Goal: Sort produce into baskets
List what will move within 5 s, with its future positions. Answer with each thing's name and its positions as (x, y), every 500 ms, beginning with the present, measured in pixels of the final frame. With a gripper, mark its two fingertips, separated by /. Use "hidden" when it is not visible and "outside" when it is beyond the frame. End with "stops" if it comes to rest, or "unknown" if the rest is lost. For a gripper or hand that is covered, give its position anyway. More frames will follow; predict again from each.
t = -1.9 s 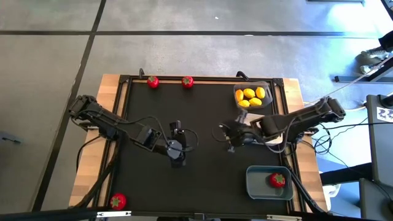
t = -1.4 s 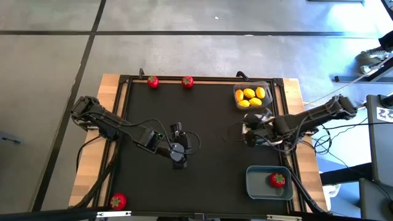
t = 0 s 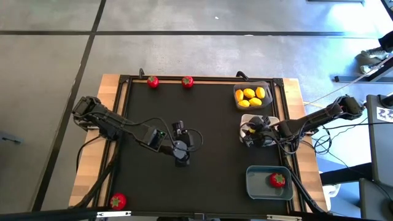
left gripper: (185, 139)/(186, 152) (187, 133)/(190, 147) (177, 114)/(181, 128) (167, 94)/(170, 108) (158, 83)/(165, 95) (153, 78)/(161, 89) (151, 78)/(160, 88) (149, 77)/(160, 86) (148, 77)/(159, 85) (145, 79)/(157, 84) (140, 80)/(153, 85)
right gripper: (247, 125)/(243, 138) (239, 123)/(236, 136) (228, 123)/(224, 132) (219, 127)/(216, 135) (217, 130)/(215, 138) stops

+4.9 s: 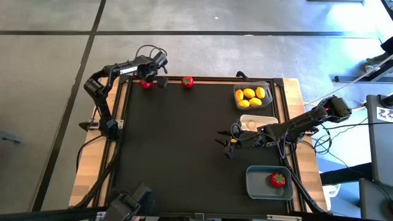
red tomato: (146, 82) (146, 82) (146, 82) (146, 83) (151, 86) (167, 98) (183, 109) (196, 120) (207, 132) stops
left gripper: (141, 80)/(154, 85) (140, 79)/(152, 85) (140, 79)/(151, 86) (142, 80)/(152, 87) (147, 83)/(156, 90) (164, 94)/(169, 103) (182, 104)/(183, 115) (196, 115)/(195, 126) (208, 126)/(204, 138) stops
right gripper: (217, 132)/(215, 140) (217, 132)/(215, 140) (217, 132)/(215, 140) (217, 132)/(215, 140) (218, 132)/(216, 140) (222, 133)/(219, 141) (225, 134)/(223, 142) (227, 133)/(225, 140) (228, 130)/(226, 138) (228, 131)/(225, 140) (227, 133)/(223, 142)

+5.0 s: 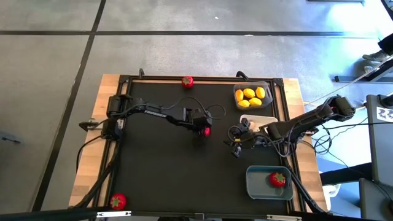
red tomato: (204, 131) (203, 133) (203, 133) (203, 133) (203, 133) (203, 132) (204, 129) (204, 130) (216, 137) (229, 143) (244, 158)
left gripper: (206, 124)/(202, 138) (203, 124)/(198, 140) (190, 126)/(185, 142) (174, 125)/(171, 141) stops
right gripper: (227, 133)/(223, 142) (223, 130)/(219, 141) (219, 129)/(216, 142) (217, 123)/(213, 138) (213, 118)/(211, 131) (201, 122)/(202, 138) (203, 122)/(204, 136) (203, 124)/(204, 136) (216, 130)/(216, 143) (230, 137)/(228, 149) (245, 152)/(243, 164)

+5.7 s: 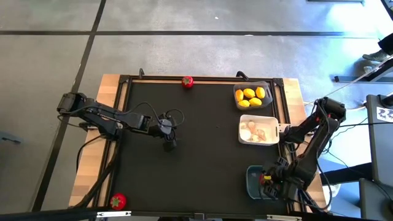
red tomato: (187, 82) (187, 82) (187, 82) (187, 82) (187, 82) (187, 82) (187, 82) (187, 82) (188, 82) (189, 82) (193, 92)
left gripper: (174, 126)/(171, 141) (174, 126)/(171, 141) (174, 126)/(171, 141) (174, 126)/(171, 141) (176, 122)/(175, 137) (178, 109)/(181, 123) (178, 92)/(183, 105) (180, 79)/(186, 91) (184, 76)/(190, 87) (186, 77)/(191, 88) (192, 87)/(192, 97)
right gripper: (266, 173)/(265, 185) (265, 170)/(263, 184) (264, 167)/(261, 182) (264, 166)/(260, 181) (259, 161)/(254, 176) (247, 149)/(242, 163) (237, 139)/(233, 153) (231, 129)/(227, 143) (228, 122)/(226, 136) stops

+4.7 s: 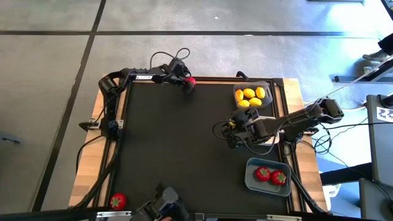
red tomato: (190, 82) (194, 99) (202, 121) (208, 142) (209, 143) (208, 139) (210, 144) (215, 145) (220, 145) (220, 138) (219, 132)
left gripper: (187, 77)/(191, 88) (195, 94)/(192, 103) (205, 117)/(197, 124) (212, 138)/(204, 145) (212, 139)/(204, 146) (211, 134)/(204, 143) (212, 139)/(205, 148) (217, 139)/(210, 149) (220, 138)/(212, 150) (212, 133)/(206, 148) (203, 130)/(198, 146)
right gripper: (228, 121)/(226, 135) (227, 124)/(224, 138) (227, 131)/(223, 145) (229, 139)/(224, 154) (230, 139)/(225, 155) (226, 134)/(222, 151) (222, 134)/(217, 152) (220, 136)/(216, 152) (220, 138)/(217, 152) (221, 131)/(217, 144) (221, 126)/(218, 138)

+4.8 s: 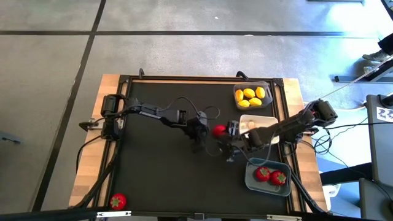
red tomato: (219, 132) (220, 132) (219, 134) (218, 141) (218, 138) (219, 137) (219, 137) (218, 137) (231, 150) (243, 163) (254, 173)
left gripper: (206, 130)/(201, 146) (200, 130)/(195, 145) (196, 130)/(191, 144) stops
right gripper: (221, 126)/(217, 138) (220, 126)/(219, 139) (218, 126)/(220, 140) (216, 129)/(218, 145) (217, 130)/(219, 145) (217, 130)/(219, 144) (217, 131)/(220, 143) (217, 131)/(219, 143) (230, 143)/(231, 156) (243, 156)/(243, 169) (254, 166)/(253, 180)

